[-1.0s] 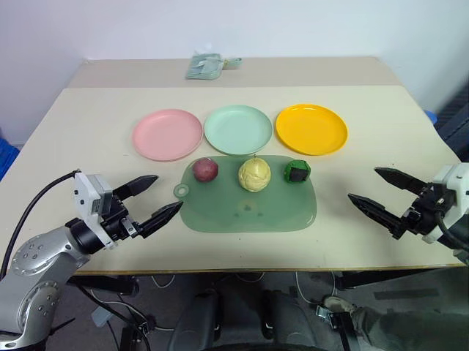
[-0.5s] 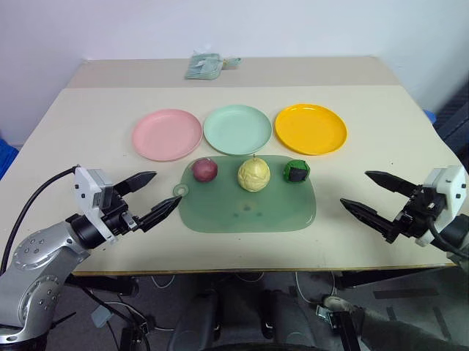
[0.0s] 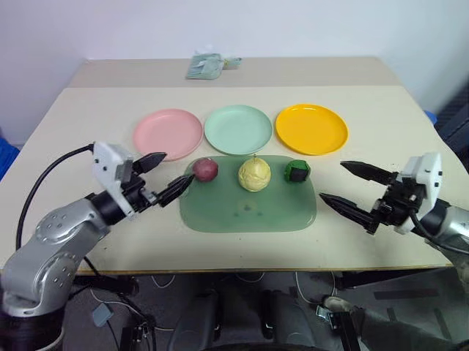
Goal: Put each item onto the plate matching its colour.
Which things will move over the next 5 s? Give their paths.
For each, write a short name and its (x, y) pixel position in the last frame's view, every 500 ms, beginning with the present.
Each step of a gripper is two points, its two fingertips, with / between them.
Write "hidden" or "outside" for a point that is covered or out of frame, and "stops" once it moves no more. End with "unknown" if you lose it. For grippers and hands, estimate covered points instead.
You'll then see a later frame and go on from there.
dark red round fruit: (205, 170) (205, 170) (205, 170) (190, 137) (167, 113) (167, 113) (167, 113) (164, 113) (159, 114) (156, 115) (151, 116)
pale yellow pear: (254, 174) (254, 174) (254, 174) (256, 174) (261, 174) (261, 174) (261, 174) (258, 174) (254, 174) (253, 171) (280, 143)
left gripper: (167, 154)/(195, 175) (183, 158)/(209, 170) (195, 164)/(218, 171) (178, 136)/(201, 137) (155, 117)/(182, 121) (188, 139)/(211, 153) (221, 162)/(240, 185) (211, 173)/(226, 204) (188, 192)/(199, 230) (174, 197)/(184, 239) (175, 191)/(188, 231)
right gripper: (340, 163)/(319, 194) (319, 156)/(300, 189) (306, 151)/(288, 185) (304, 152)/(286, 186) (300, 143)/(281, 177) (293, 145)/(274, 178) (285, 146)/(267, 179) (276, 150)/(258, 180) (263, 154)/(247, 180) (259, 155)/(242, 179) (288, 129)/(266, 144)

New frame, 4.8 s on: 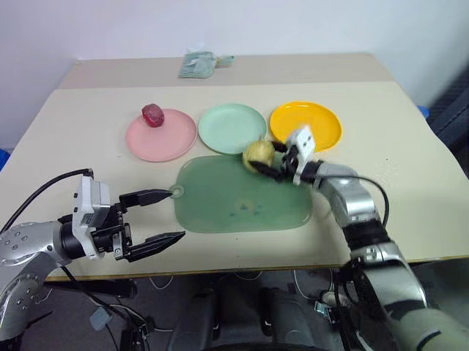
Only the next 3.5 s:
pale yellow pear: (259, 156) (311, 122) (316, 128) (309, 135) (300, 129) (291, 118) (287, 114) (287, 114)
green and black toy vegetable: hidden (292, 156) (294, 155) (290, 156) (288, 155) (286, 153) (270, 149) (238, 143)
left gripper: (174, 193)/(186, 233) (177, 189)/(191, 228) (178, 191)/(193, 230) (184, 190)/(198, 229) (186, 190)/(200, 229) (187, 190)/(202, 228) (184, 185)/(202, 221) (173, 173)/(198, 202)
right gripper: (268, 143)/(248, 162) (318, 107)/(293, 116) (311, 106)/(288, 117) (307, 129)/(283, 143) (301, 138)/(280, 152) (295, 145)/(279, 157) (281, 138)/(263, 151) (257, 119)/(230, 138)

